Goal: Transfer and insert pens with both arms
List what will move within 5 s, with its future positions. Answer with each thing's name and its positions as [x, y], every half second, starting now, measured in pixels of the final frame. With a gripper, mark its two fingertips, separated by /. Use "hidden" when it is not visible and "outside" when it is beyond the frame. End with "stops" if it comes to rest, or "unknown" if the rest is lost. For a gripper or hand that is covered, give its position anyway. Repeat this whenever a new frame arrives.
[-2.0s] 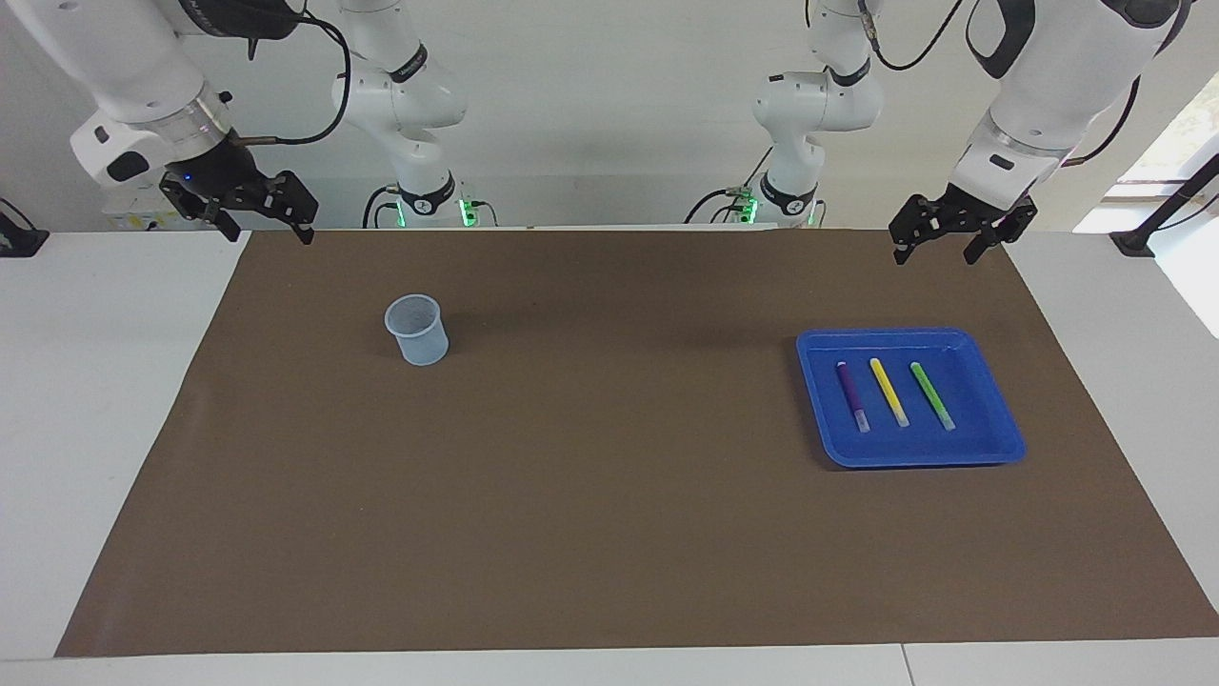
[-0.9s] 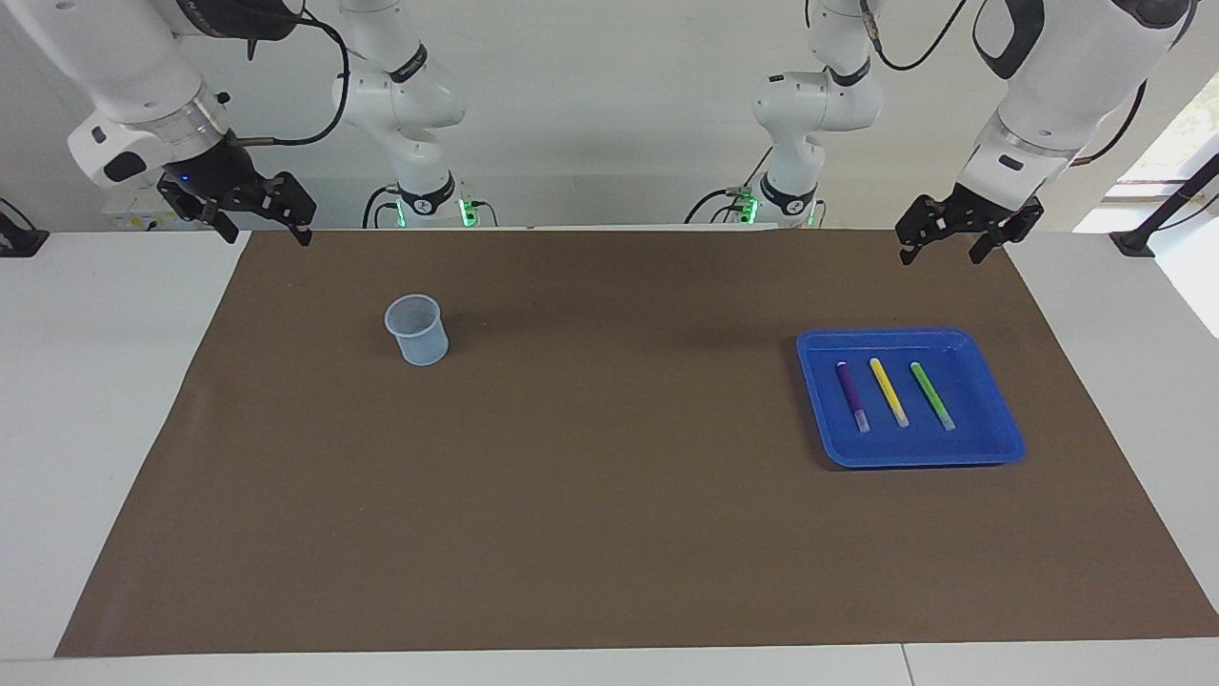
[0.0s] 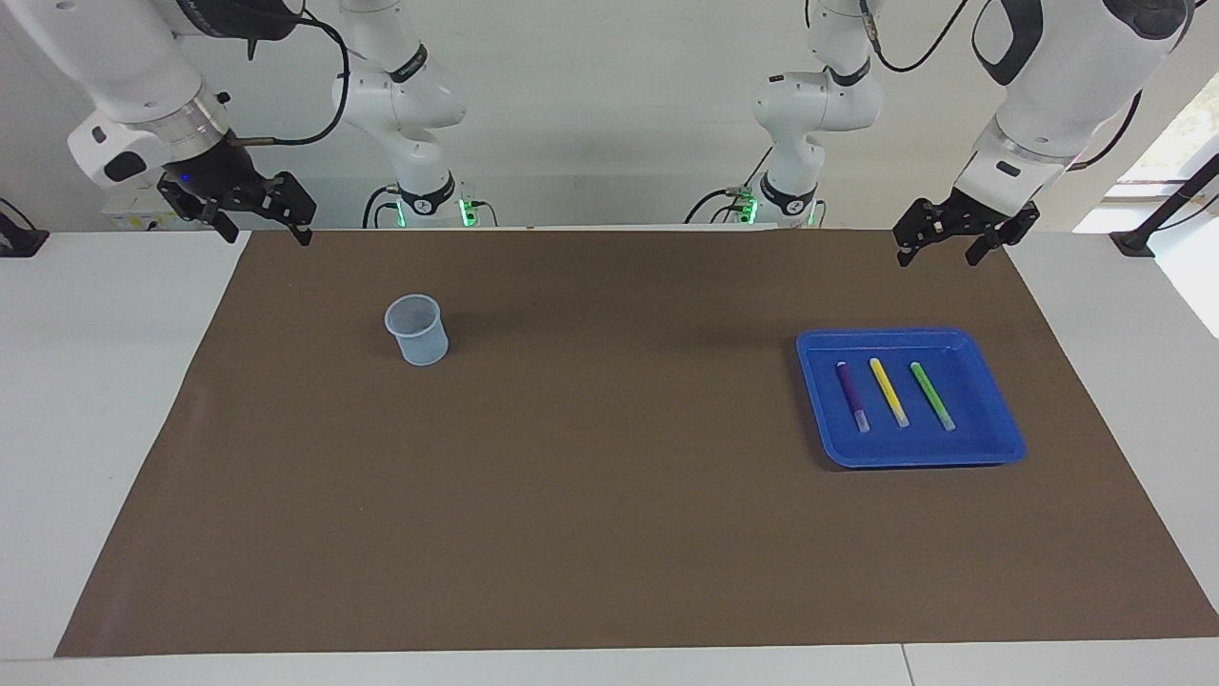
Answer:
green pen: [931, 394] [931, 394] [931, 394] [931, 394] [931, 394] [931, 394] [931, 395] [929, 396] [919, 373] [855, 313] [748, 259]
robot's left gripper: [903, 261]/[965, 259] [905, 296]/[962, 291] [930, 374]/[981, 369] [918, 400]/[967, 396] [913, 397]/[958, 393] [910, 400]/[944, 396] [921, 401]/[939, 399] [925, 402]/[934, 401] [923, 380]/[931, 378] [855, 319]/[861, 314] [748, 266]/[751, 259]

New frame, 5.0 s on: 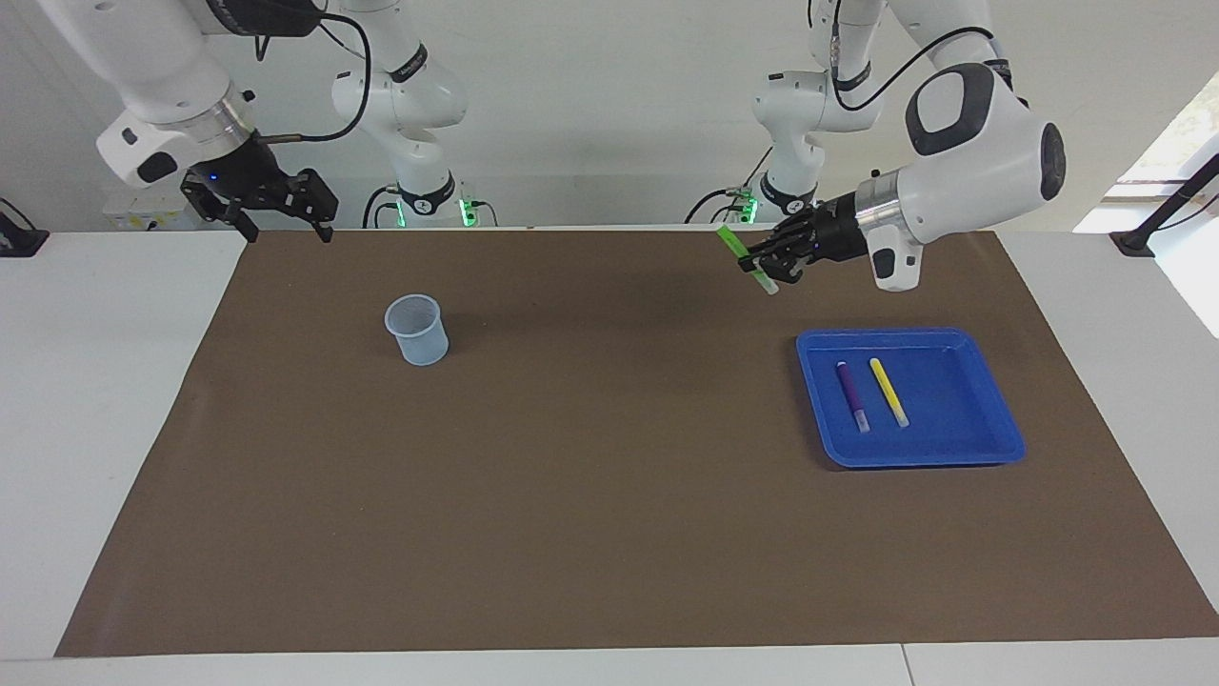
green pen: [749, 259] [655, 243] [618, 217] [612, 215] [611, 217] [613, 217] [613, 217] [587, 232] [491, 255] [414, 271] [406, 292]
robot's left gripper: [748, 266]/[752, 259] [651, 251]/[653, 242] [618, 226]/[617, 217] [610, 224]/[608, 215] [611, 225]/[609, 216] [612, 226]/[609, 218] [612, 227]/[609, 218] [610, 230]/[604, 211] [628, 243]/[612, 197] [654, 258]/[646, 219] [728, 278]/[743, 252]
robot's right gripper: [252, 236]/[322, 236] [365, 220]/[425, 203] [477, 193]/[528, 176] [568, 199]/[619, 180] [567, 200]/[614, 184] [574, 205]/[607, 195] [588, 208]/[597, 205] [578, 213]/[587, 210] [466, 253]/[476, 249] [404, 260]/[415, 258] [399, 290]/[409, 288]

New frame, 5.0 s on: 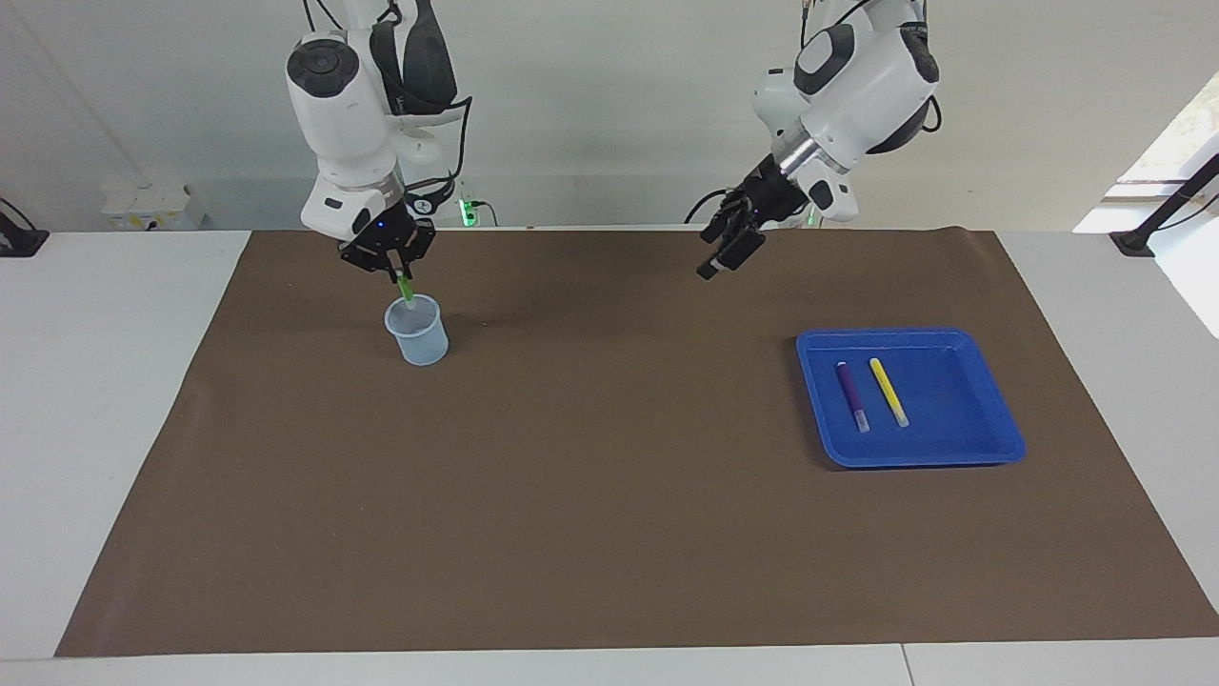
green pen: [406, 292] [411, 319] [414, 331] [419, 341] stops
yellow pen: [888, 391] [888, 391] [888, 391] [888, 391] [888, 391] [888, 389] [889, 381] [888, 372] [807, 306] [750, 257] [727, 243]
robot's left gripper: [727, 278]/[742, 252] [825, 306]/[858, 288] [872, 347]/[918, 336] [874, 387]/[922, 380] [866, 396]/[913, 391] [875, 396]/[902, 393] [884, 396]/[892, 395] [885, 377]/[893, 375] [809, 317]/[814, 312] [731, 254]/[733, 247] [701, 245]/[702, 237]
robot's right gripper: [399, 290]/[409, 287] [405, 312]/[414, 309] [399, 318]/[419, 313] [376, 306]/[424, 293] [435, 281]/[487, 257] [471, 269]/[514, 245] [501, 263]/[538, 240] [593, 241]/[632, 226] [616, 230]/[653, 219] [651, 214]/[691, 199] [666, 210]/[698, 197]

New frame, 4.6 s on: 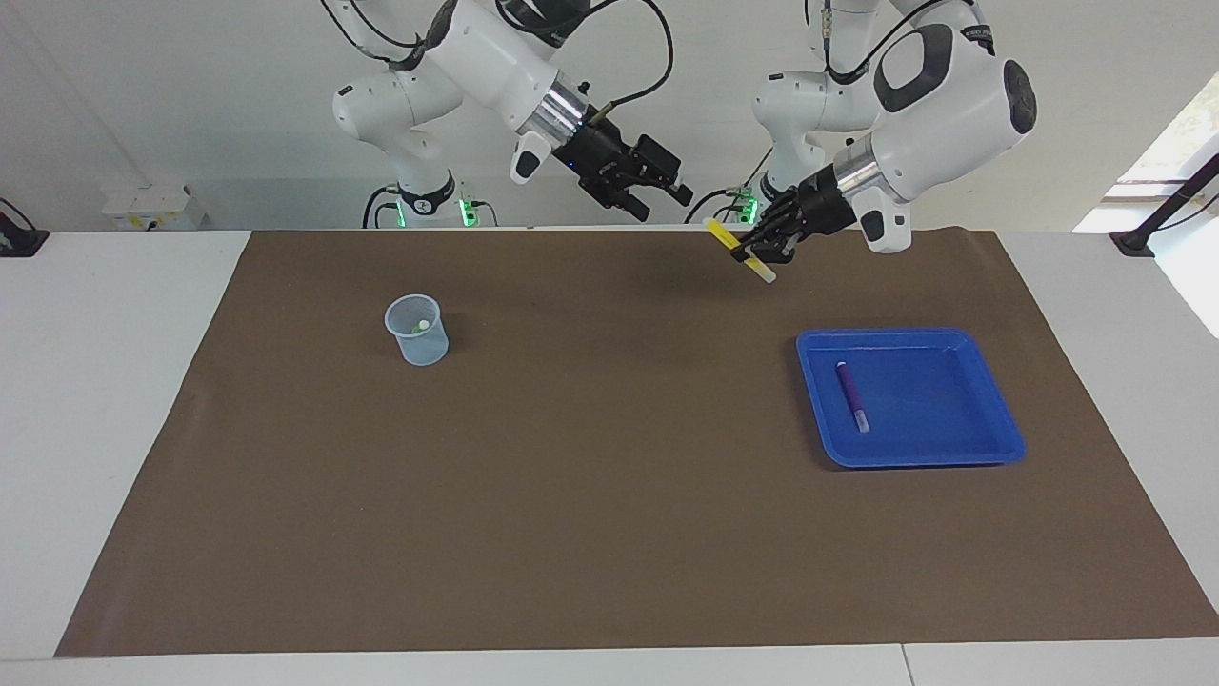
yellow pen: [741, 250] [724, 242] [708, 234] [705, 232] [700, 236] [557, 249] [457, 260] [425, 284] [415, 343] stops
robot's left gripper: [723, 251]/[724, 243] [701, 243]/[702, 235] [702, 240]/[702, 232] [701, 240]/[701, 232] [697, 244]/[697, 220] [722, 261]/[740, 229] [797, 291]/[837, 275] [830, 356]/[879, 355] [840, 384]/[886, 387] [834, 399]/[875, 402] [840, 402]/[867, 404]
robot's right gripper: [653, 213]/[693, 197] [669, 210]/[697, 198] [670, 214]/[693, 203] [677, 213]/[685, 210] [668, 221]/[676, 217] [537, 232]/[547, 228] [414, 255]/[425, 251] [404, 268]/[413, 264] [385, 271]/[430, 251] [466, 247]/[519, 220] [581, 223]/[625, 207]

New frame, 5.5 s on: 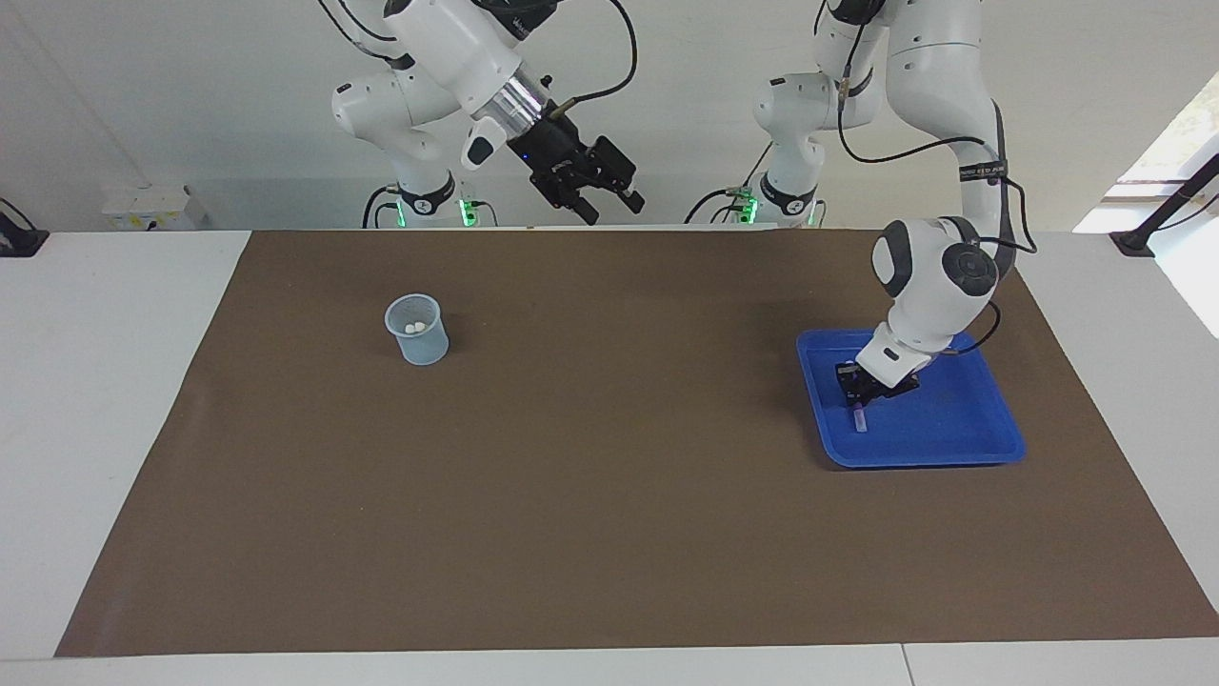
purple pen: [853, 396] [865, 360] [793, 261] [711, 230] [705, 225] [699, 225] [699, 225] [664, 226] [598, 230] [450, 253] [423, 286]
robot's left gripper: [852, 403]/[861, 404] [856, 352]/[865, 350] [792, 269]/[797, 262] [711, 242]/[714, 234] [705, 236]/[706, 228] [699, 235]/[701, 227] [699, 235]/[700, 227] [699, 239]/[702, 210] [708, 244]/[716, 203] [727, 249]/[736, 212] [779, 264]/[813, 241]
robot's right gripper: [597, 220]/[639, 208] [597, 224]/[639, 213] [604, 224]/[647, 212] [645, 206]/[687, 192] [659, 203]/[691, 193] [666, 203]/[689, 195] [674, 202]/[682, 199] [663, 203]/[671, 200] [553, 218]/[563, 215] [441, 243]/[451, 239] [416, 264]/[426, 259]

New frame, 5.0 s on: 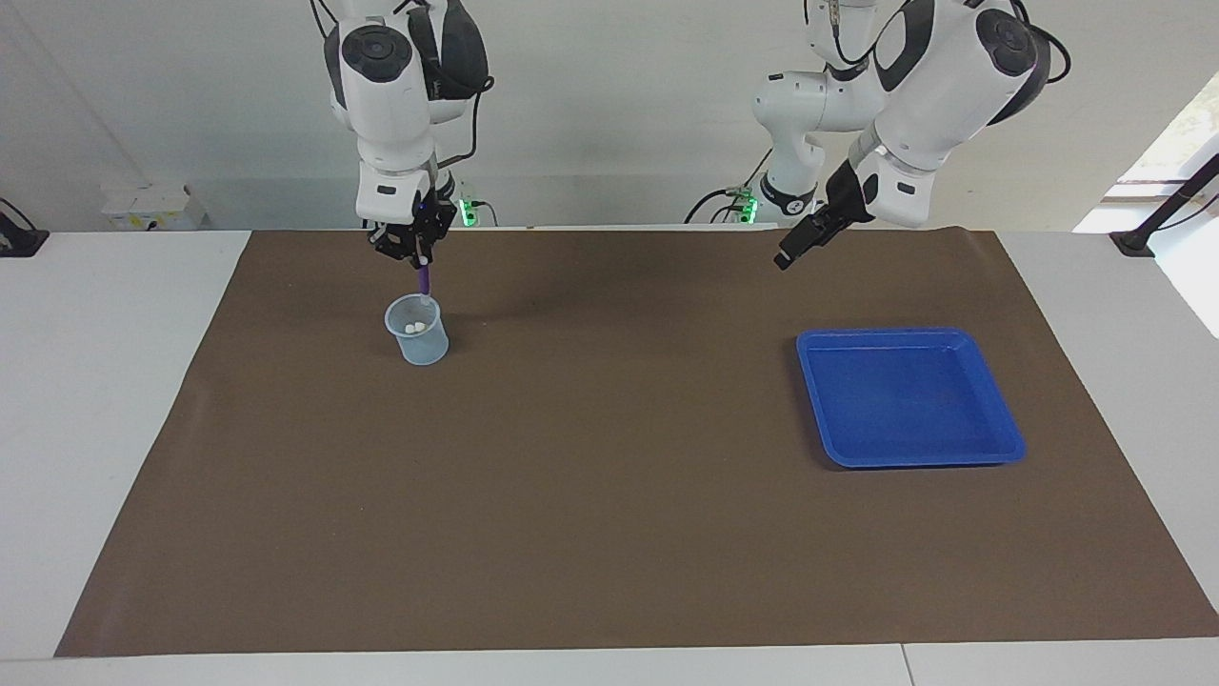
purple pen: [423, 286] [422, 307] [421, 328] [421, 341] stops
robot's left gripper: [778, 264]/[812, 241] [854, 246]/[913, 237] [873, 217]/[937, 214] [866, 247]/[928, 245] [868, 234]/[930, 233] [868, 234]/[929, 234] [871, 235]/[934, 233] stops
robot's right gripper: [416, 264]/[426, 259] [414, 276]/[430, 268] [393, 277]/[443, 252] [373, 262]/[432, 239] [297, 234]/[366, 220] [251, 236]/[324, 225] [243, 234]/[317, 224] [247, 229]/[320, 220] [246, 228]/[318, 221] [243, 228]/[316, 222] [227, 226]/[299, 222]

